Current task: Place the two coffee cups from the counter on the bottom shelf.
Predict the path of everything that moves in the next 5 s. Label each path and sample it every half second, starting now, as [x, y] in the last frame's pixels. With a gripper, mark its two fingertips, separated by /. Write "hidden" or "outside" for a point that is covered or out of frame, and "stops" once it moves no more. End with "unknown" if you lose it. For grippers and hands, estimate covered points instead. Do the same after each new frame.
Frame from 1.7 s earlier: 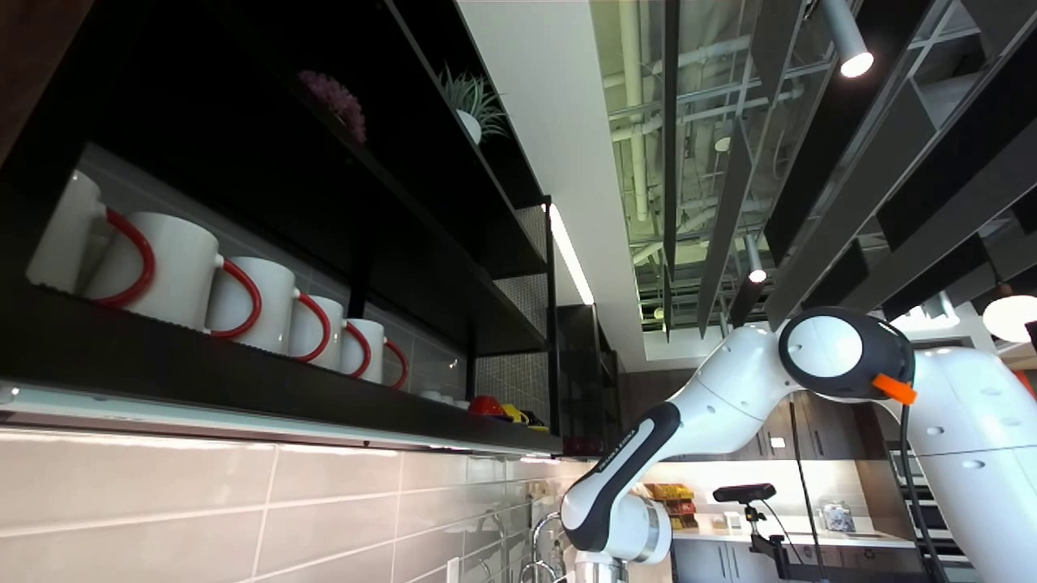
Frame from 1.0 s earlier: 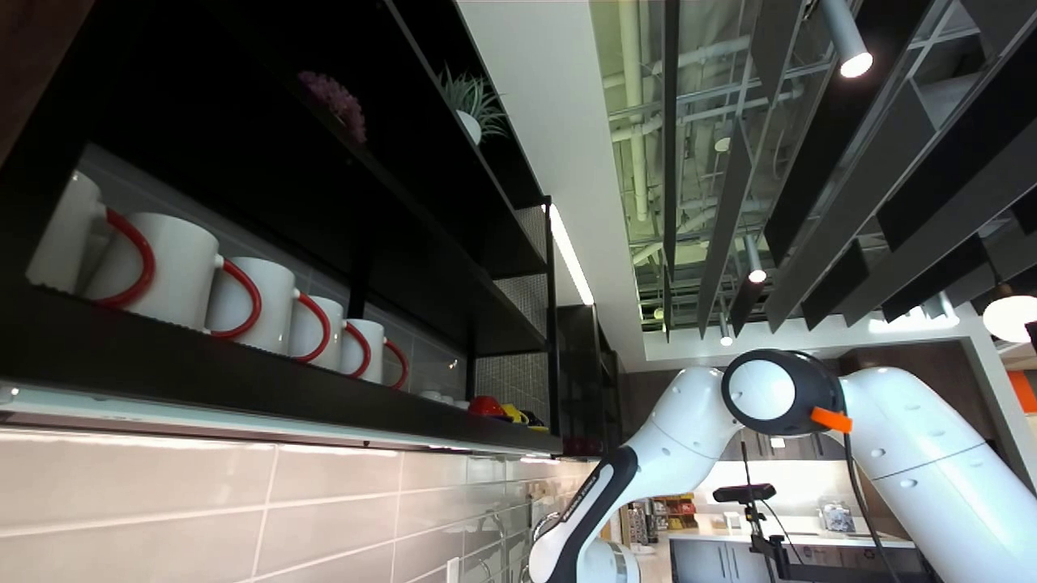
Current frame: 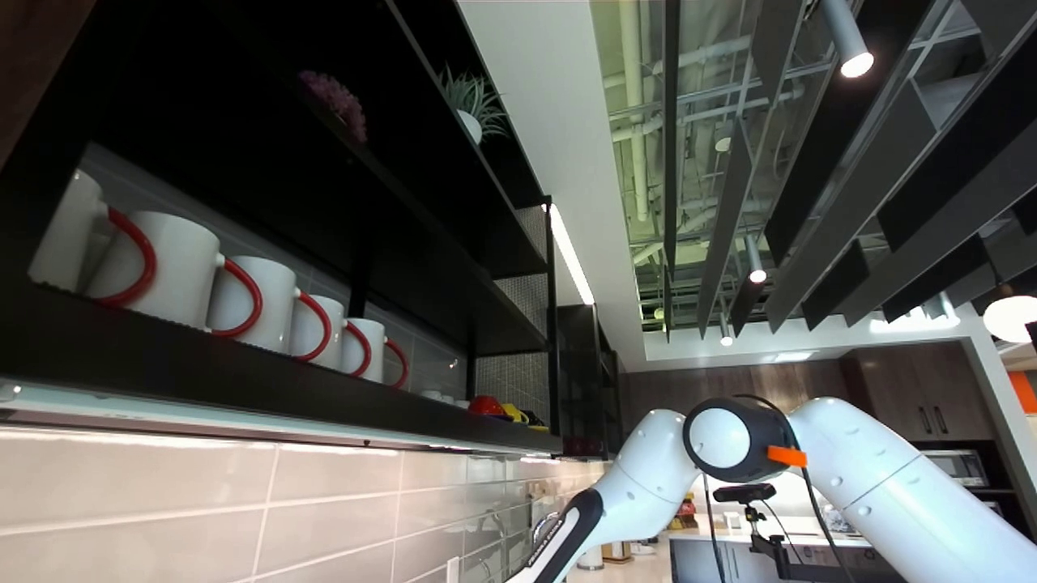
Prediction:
patterned paper coffee cup: hidden hidden hidden hidden hidden hidden [590, 581] [593, 578] [613, 522] [605, 435] [582, 420]
gripper: outside outside outside outside outside outside outside/[592, 581] [594, 581]/[594, 580] [619, 508]/[620, 507] [608, 419]/[608, 419] [566, 400]/[567, 400]

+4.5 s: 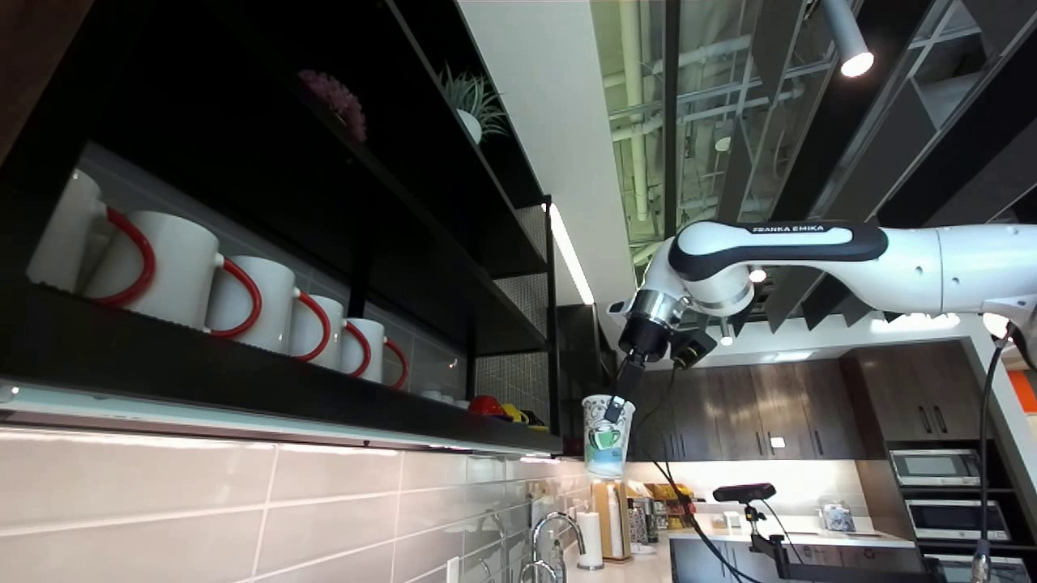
patterned paper coffee cup: [606, 436] [584, 421] [561, 406] [537, 393] [510, 381] [493, 378] [477, 376] [468, 376] stops
gripper: [610, 423]/[610, 422] [569, 400]/[569, 400] [561, 397]/[561, 397] [541, 378]/[542, 378] [516, 372]/[517, 372] [496, 370]/[497, 370] [484, 368]/[485, 368] [476, 370]/[477, 370] [471, 369]/[471, 370] [463, 372]/[469, 377] [462, 361]/[474, 370]

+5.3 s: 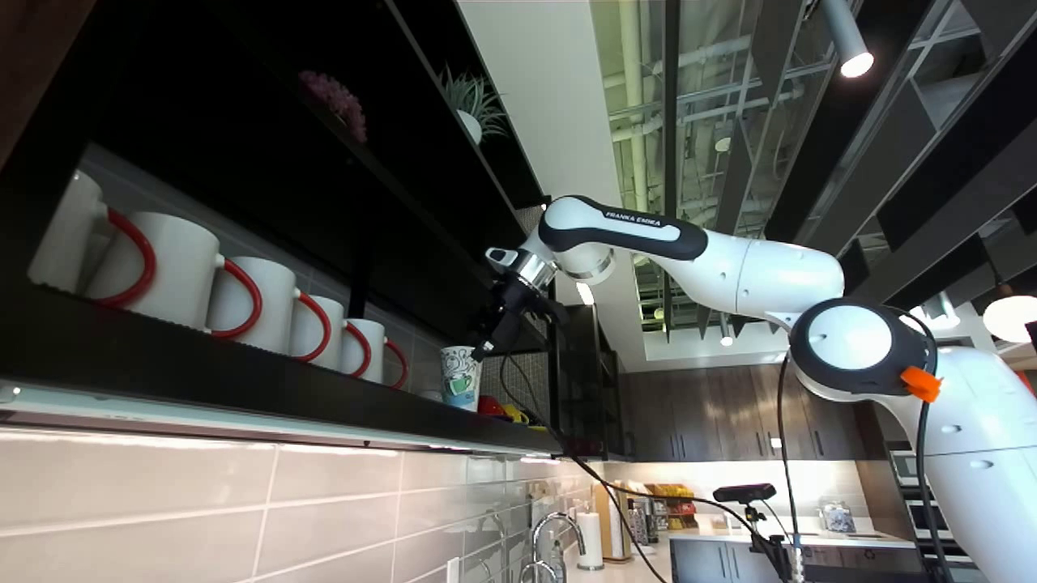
gripper: [464, 352]/[475, 361] [471, 336]/[482, 345] [496, 325]/[506, 331] [569, 350]/[586, 345] [632, 408]/[652, 391] [630, 406]/[651, 389] [648, 474]/[658, 459] [668, 580]/[665, 574] outside outside outside

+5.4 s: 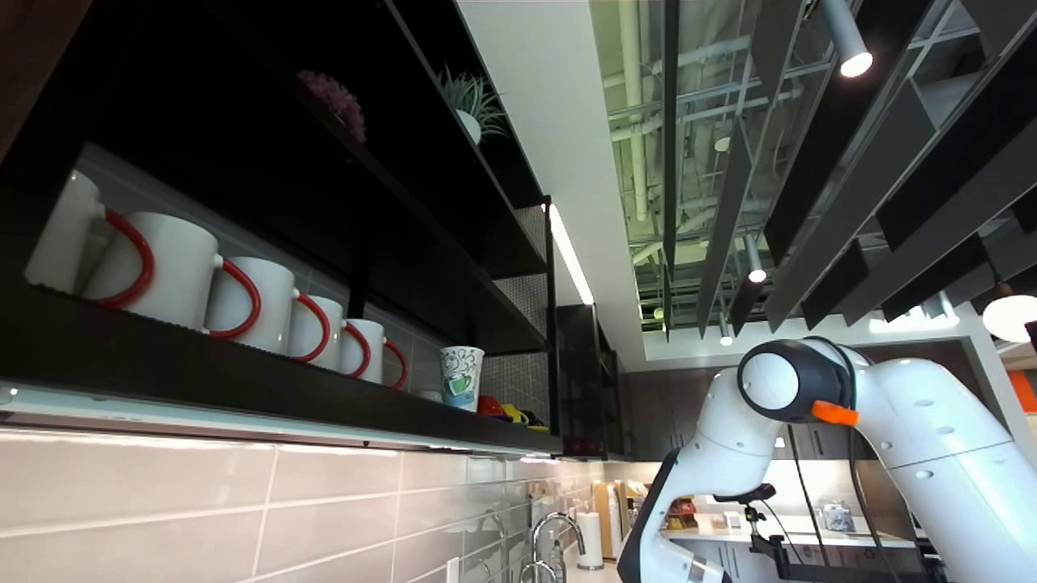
patterned paper coffee cup: hidden hidden hidden hidden hidden hidden hidden [627, 562] [603, 445] [588, 436] [572, 405]
gripper: outside outside outside outside outside outside outside [633, 543]/[633, 543] [612, 430]/[612, 430] [597, 421]/[596, 421] [584, 397]/[584, 398]

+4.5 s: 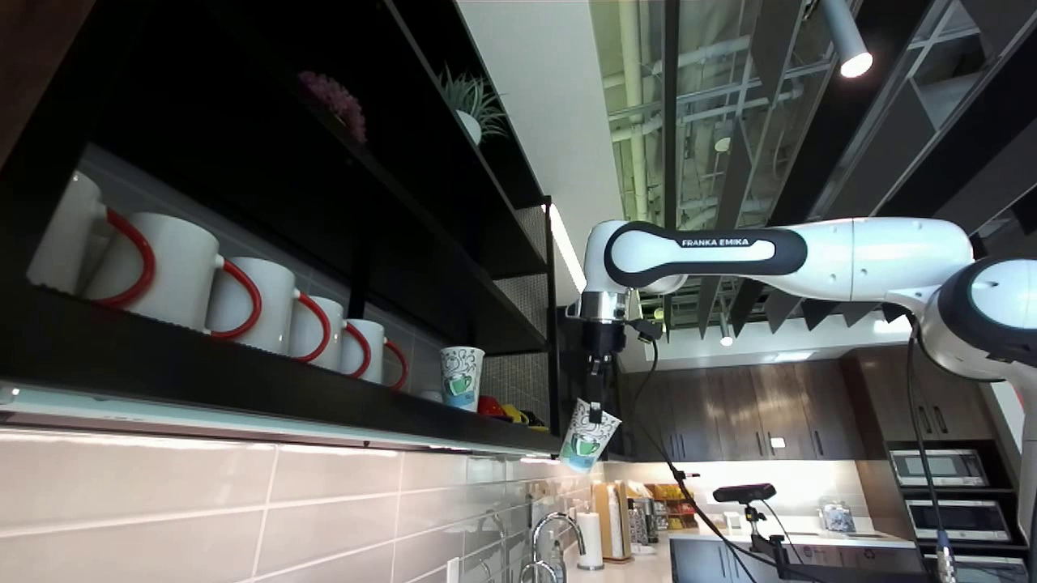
patterned paper coffee cup: [588, 436] [571, 403] [548, 377] [523, 376] [515, 380] [506, 383] [497, 387] [490, 388] [482, 389] stops
gripper: [597, 421]/[596, 421] [583, 394]/[583, 395] [565, 367]/[566, 368] [544, 367]/[545, 368] [535, 371]/[536, 371] [530, 375]/[531, 376] [516, 378]/[517, 379] [507, 377]/[511, 380] [497, 364]/[515, 376] [494, 342]/[516, 361] [509, 325]/[517, 339]

